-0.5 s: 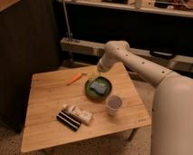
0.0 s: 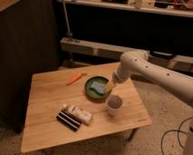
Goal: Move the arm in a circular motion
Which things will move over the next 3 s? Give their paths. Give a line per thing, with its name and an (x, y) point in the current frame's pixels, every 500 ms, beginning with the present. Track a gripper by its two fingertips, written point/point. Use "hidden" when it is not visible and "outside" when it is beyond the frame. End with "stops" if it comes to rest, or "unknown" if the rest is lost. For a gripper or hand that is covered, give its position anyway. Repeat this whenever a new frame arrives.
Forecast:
robot's right gripper: (106, 92)/(119, 81) (98, 99)/(109, 84) (78, 89)/(88, 74) (75, 74)/(85, 61) (84, 73)/(97, 64) (101, 80)/(115, 73) (110, 89)/(125, 82)

